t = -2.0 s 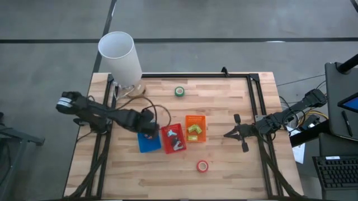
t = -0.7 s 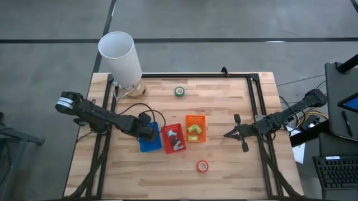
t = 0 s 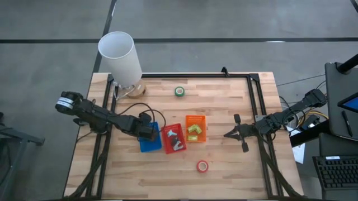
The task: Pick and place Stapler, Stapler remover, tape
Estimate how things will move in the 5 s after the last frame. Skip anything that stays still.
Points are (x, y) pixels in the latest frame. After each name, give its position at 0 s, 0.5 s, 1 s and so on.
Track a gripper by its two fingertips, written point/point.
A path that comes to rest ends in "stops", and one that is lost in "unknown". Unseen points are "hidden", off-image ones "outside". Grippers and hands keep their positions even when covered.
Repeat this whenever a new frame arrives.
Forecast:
robot's left gripper: (147, 127)/(151, 129) (157, 115)/(162, 118) (167, 101)/(172, 104) (168, 93)/(173, 96) (177, 89)/(182, 91) (181, 89)/(186, 92) (180, 90)/(184, 94) (180, 92)/(182, 94) (175, 98)/(175, 99) (167, 123)/(167, 125) (154, 144)/(155, 146)

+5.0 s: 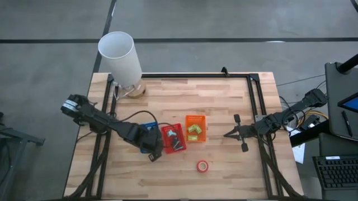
robot's left gripper: (154, 144)/(155, 146) (156, 143)/(157, 145) (155, 142)/(156, 143) (157, 139)/(158, 141) (160, 142)/(160, 144) (155, 141)/(156, 142) (158, 143)/(159, 145) (160, 142)/(163, 147) (175, 140)/(176, 145) (182, 140)/(182, 145) (182, 139)/(182, 144)
robot's right gripper: (224, 136)/(224, 136) (224, 136)/(224, 136) (224, 136)/(224, 136) (224, 136)/(224, 136) (224, 136)/(224, 136) (224, 136)/(224, 136) (224, 136)/(224, 136) (224, 136)/(224, 136) (224, 135)/(224, 135) (224, 140)/(224, 140) (215, 150)/(215, 150)

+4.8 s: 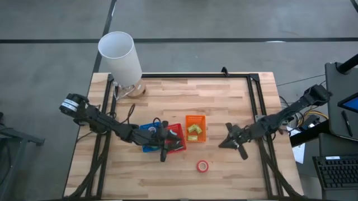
red tape roll: (202, 166) (202, 166) (202, 166) (202, 166) (201, 166) (198, 157) (192, 152) (191, 151) (191, 151) (183, 148) (161, 144)
robot's left gripper: (182, 138)/(183, 144) (182, 140)/(182, 146) (182, 140)/(182, 145) (182, 140)/(182, 146) (182, 140)/(182, 145) (181, 148)/(179, 155) (188, 151)/(187, 158) (192, 153)/(191, 159) (191, 155)/(191, 157) (189, 152)/(189, 154) (160, 141)/(160, 143)
robot's right gripper: (219, 146)/(219, 146) (208, 157)/(207, 154) (204, 163)/(204, 156) (203, 163)/(203, 159) (201, 162)/(201, 161) (199, 143)/(199, 142) (194, 147)/(194, 145) (192, 146)/(192, 144) (193, 147)/(193, 143) (199, 150)/(200, 140) (203, 149)/(203, 139)

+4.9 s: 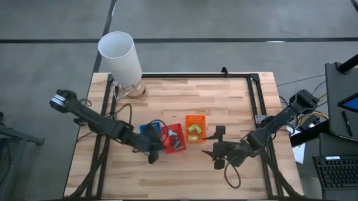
robot's left gripper: (167, 145)/(167, 146) (155, 147)/(156, 148) (157, 145)/(157, 146) (157, 145)/(158, 147) (155, 144)/(158, 150) (170, 138)/(170, 139) (163, 132)/(163, 132) (145, 115)/(145, 116) (140, 119)/(140, 120) stops
robot's right gripper: (202, 150)/(203, 139) (203, 149)/(203, 139) (202, 149)/(203, 139) (202, 149)/(203, 139) (202, 149)/(203, 139) (202, 141)/(202, 140) (208, 133)/(208, 133) (218, 131)/(218, 131) (219, 127)/(219, 127) stops

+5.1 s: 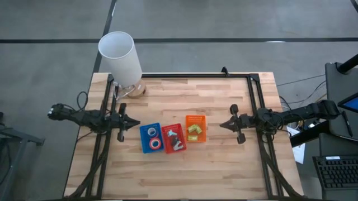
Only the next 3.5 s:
robot's right gripper: (219, 126)/(219, 126) (219, 126)/(219, 126) (223, 126)/(223, 126) (227, 124)/(227, 124) stops

